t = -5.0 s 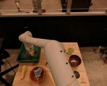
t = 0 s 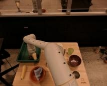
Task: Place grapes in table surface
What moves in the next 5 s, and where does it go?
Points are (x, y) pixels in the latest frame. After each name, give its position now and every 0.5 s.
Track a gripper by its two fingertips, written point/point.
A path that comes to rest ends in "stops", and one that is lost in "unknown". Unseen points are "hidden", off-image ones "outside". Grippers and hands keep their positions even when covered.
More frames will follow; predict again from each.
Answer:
bunch of dark red grapes: (33, 57) (33, 57) (33, 58) (33, 58) (33, 58) (33, 58) (34, 57) (33, 55) (33, 54) (33, 53) (33, 52)
robot's right gripper: (36, 60)/(30, 56) (35, 60)/(31, 57) (34, 59)/(31, 57) (32, 58)/(32, 58) (32, 58)/(32, 58) (32, 58)/(32, 57) (32, 57)/(32, 56) (32, 55)/(31, 55) (31, 54)/(31, 54) (32, 53)/(31, 53) (32, 51)/(31, 50)

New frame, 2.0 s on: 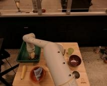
bunch of dark red grapes: (33, 58) (33, 58) (34, 57) (33, 55) (33, 54) (33, 53) (33, 52) (33, 50) (33, 50) (32, 50) (34, 50)
robot's right gripper: (32, 58)/(32, 58) (32, 58)/(32, 57) (32, 57)/(32, 56) (32, 55)/(31, 55) (31, 54)/(31, 54) (32, 53)/(31, 53) (32, 51)/(31, 50) (31, 50)/(31, 49) (31, 49)/(31, 48) (31, 48)/(31, 48) (32, 48)/(32, 47)

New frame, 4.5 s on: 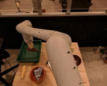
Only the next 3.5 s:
bunch of dark red grapes: (32, 50) (34, 50) (35, 50) (37, 50) (38, 51) (39, 51) (41, 51) (42, 51)
robot's right gripper: (31, 48)/(31, 48) (32, 48)/(32, 47) (32, 47)/(32, 47) (32, 47)/(32, 47) (33, 47)/(33, 47) (36, 47)/(36, 47) (39, 48)/(39, 48) (41, 49)/(41, 49)

